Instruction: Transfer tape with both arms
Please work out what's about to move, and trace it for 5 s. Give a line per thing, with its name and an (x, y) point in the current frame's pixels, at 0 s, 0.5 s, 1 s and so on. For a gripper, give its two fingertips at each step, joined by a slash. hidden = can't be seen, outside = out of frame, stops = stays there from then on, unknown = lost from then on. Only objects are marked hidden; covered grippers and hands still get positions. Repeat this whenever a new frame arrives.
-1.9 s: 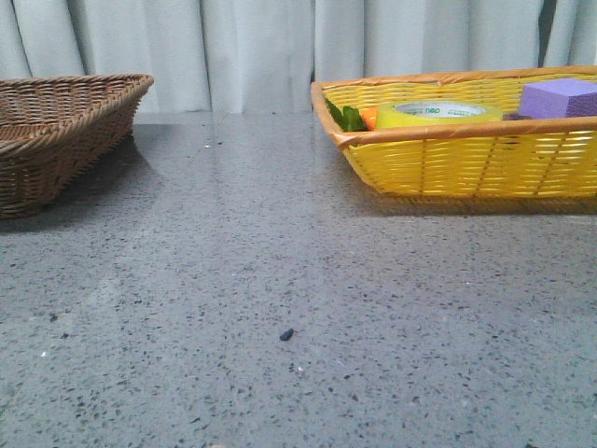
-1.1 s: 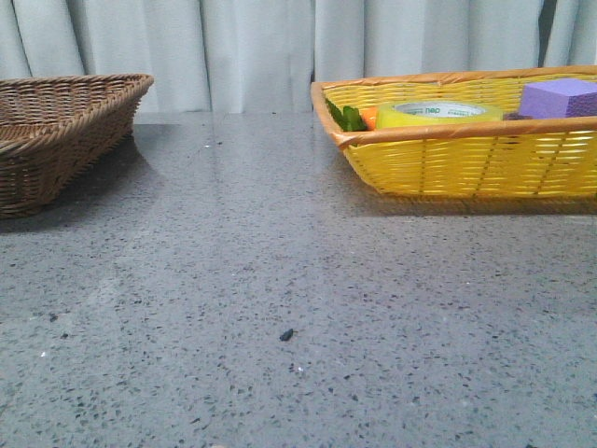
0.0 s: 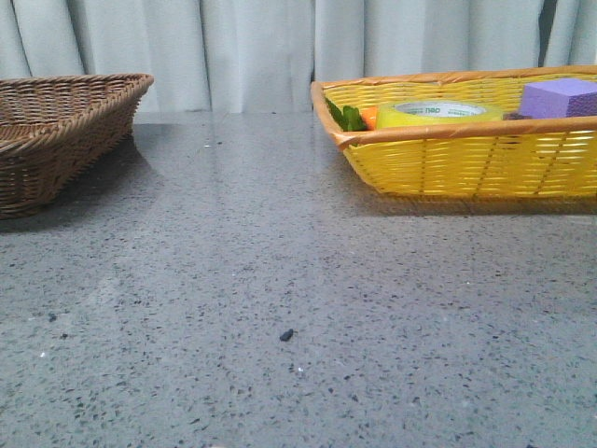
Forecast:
yellow tape roll: (439, 136) (439, 136) (439, 136) (439, 136) (439, 136) (439, 136) (449, 137) (455, 128) (418, 59) (315, 96) (213, 133)
right gripper: outside outside outside outside outside (417, 53)/(472, 59) (406, 98)/(445, 101) (390, 135)/(412, 135) (354, 58)/(378, 58) (250, 104)/(277, 100) (145, 149)/(175, 143)

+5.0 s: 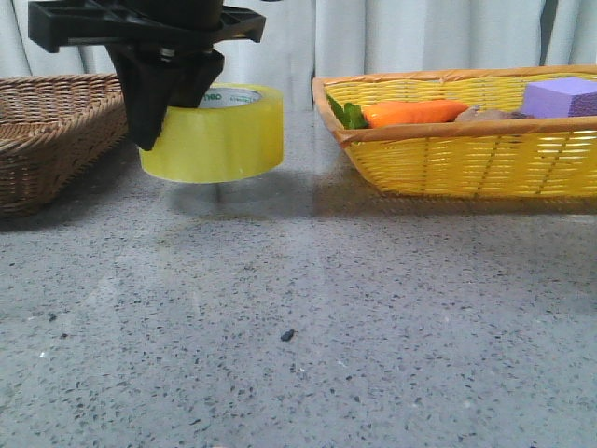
yellow tape roll: (213, 133) (205, 166) (202, 179) (202, 179) (202, 179) (202, 179) (202, 179) (197, 169) hidden hidden (1, 89)
left gripper: outside outside outside outside outside (269, 158)/(218, 137) (265, 197)/(230, 179) (257, 192)/(228, 177) outside outside (30, 93)/(3, 83)
right gripper: (145, 149)/(175, 143) (135, 116)/(179, 107) outside outside outside outside outside outside outside outside outside

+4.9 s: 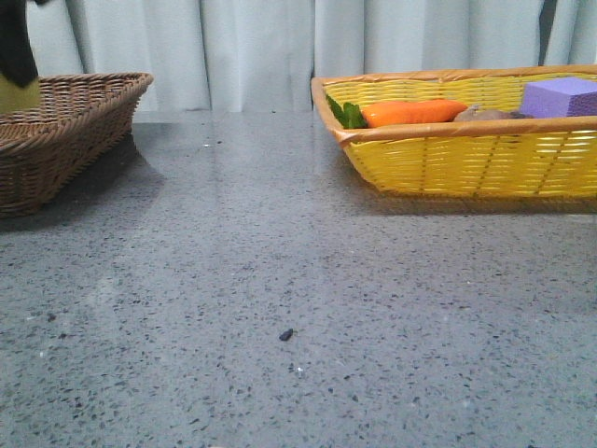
yellow tape roll: (0, 78) (4, 131) stops
left gripper: (26, 87)/(0, 77) (46, 118)/(16, 110) (27, 66)/(0, 56) outside outside outside outside outside outside outside outside

